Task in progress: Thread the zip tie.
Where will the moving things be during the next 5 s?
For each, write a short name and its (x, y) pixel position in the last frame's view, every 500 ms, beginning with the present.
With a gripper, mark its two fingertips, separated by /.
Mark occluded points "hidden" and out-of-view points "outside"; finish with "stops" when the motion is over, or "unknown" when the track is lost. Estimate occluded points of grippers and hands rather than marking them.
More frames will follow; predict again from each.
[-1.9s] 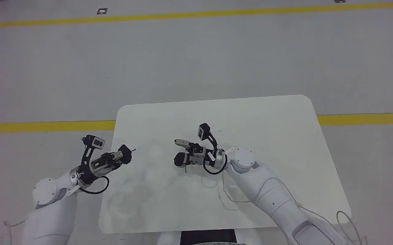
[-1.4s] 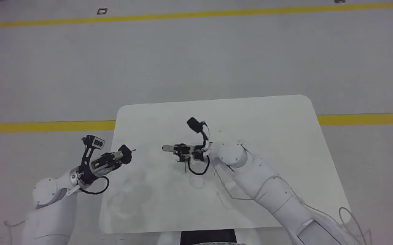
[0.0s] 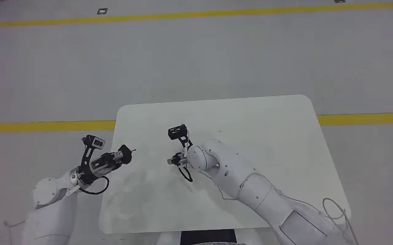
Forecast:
black zip tie: hidden hidden hidden hidden hidden hidden hidden hidden hidden (185, 154) (179, 147)
robot's right gripper: (164, 163)/(194, 152) (165, 165)/(194, 153) (174, 162)/(190, 155) (180, 162)/(187, 159) (181, 162)/(187, 159) (184, 160)/(185, 160) (181, 162)/(187, 159) (184, 162)/(185, 161) (183, 159)/(184, 159) (182, 155)/(183, 155) (178, 151)/(178, 151)

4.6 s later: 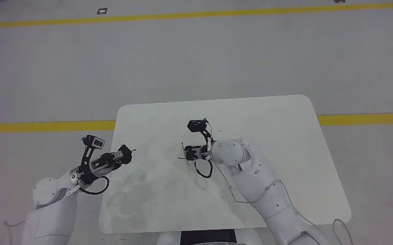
black zip tie: (127, 153) (131, 151) (136, 150) (140, 148) (143, 147) (145, 147) (146, 146) stops
black zip tie: (185, 154) (177, 145) (170, 137) (163, 130) (160, 130) (157, 129) (159, 128) (158, 130) stops
robot's left gripper: (129, 149)/(128, 149) (129, 149)/(128, 149) (131, 146)/(131, 146) (142, 143)/(142, 143) (145, 141)/(145, 141) (147, 141)/(147, 141) stops
robot's right gripper: (182, 154)/(182, 154) (178, 151)/(178, 151) (172, 129)/(172, 129) (161, 130)/(161, 130) (153, 129)/(153, 129) (154, 128)/(154, 128) (157, 125)/(158, 125) (154, 130)/(154, 130) stops

